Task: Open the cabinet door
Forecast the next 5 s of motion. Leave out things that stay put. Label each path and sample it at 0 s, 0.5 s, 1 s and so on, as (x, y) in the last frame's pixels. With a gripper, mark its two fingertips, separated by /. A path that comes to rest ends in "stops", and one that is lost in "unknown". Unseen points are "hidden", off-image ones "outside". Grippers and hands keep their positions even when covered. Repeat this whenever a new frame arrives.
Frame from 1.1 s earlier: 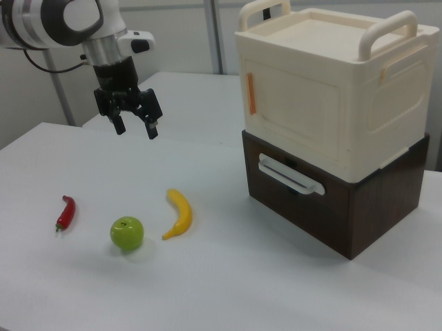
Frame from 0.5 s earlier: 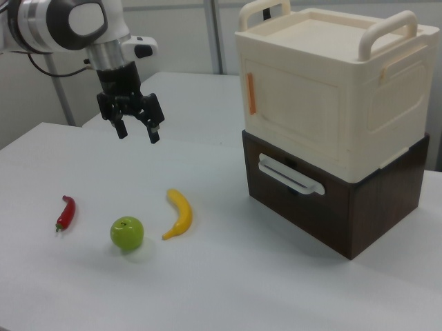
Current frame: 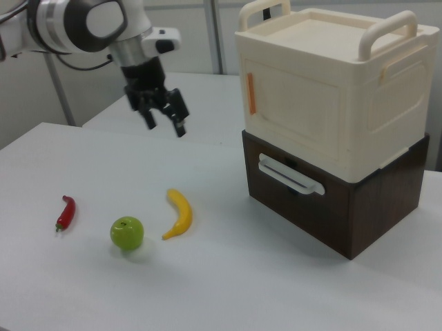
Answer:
cream cabinet door with orange handle: (291, 108) (291, 108) (291, 108) (291, 108) (291, 108) (291, 108) (291, 108) (290, 108) (288, 109) (285, 110) (282, 112)
gripper: (180, 136)/(152, 129) (233, 119)/(208, 110) (263, 106)/(239, 95) (267, 101)/(245, 92) (261, 99)/(241, 91) (259, 99)/(247, 95) (253, 98)/(248, 96) (252, 97)/(248, 96) (246, 101)/(242, 100) (241, 112)/(233, 109) (230, 102)/(208, 93)

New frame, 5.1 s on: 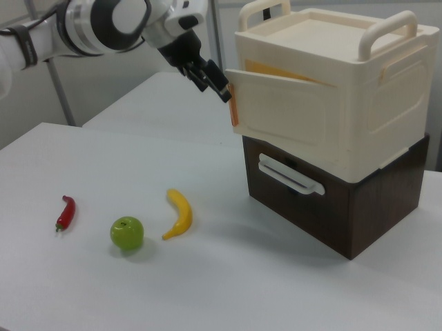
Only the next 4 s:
cream cabinet door with orange handle: (281, 112) (280, 113) (277, 116) (273, 120) (272, 127) (271, 135) (284, 146) (298, 156) (309, 164)
gripper: (229, 99)/(207, 89) (230, 61)/(207, 52) (242, 55)/(218, 45) (241, 79)/(218, 69) (229, 95)/(205, 88) (215, 121)/(192, 111) (236, 146)/(210, 134) (221, 144)/(195, 130) (172, 132)/(144, 123)

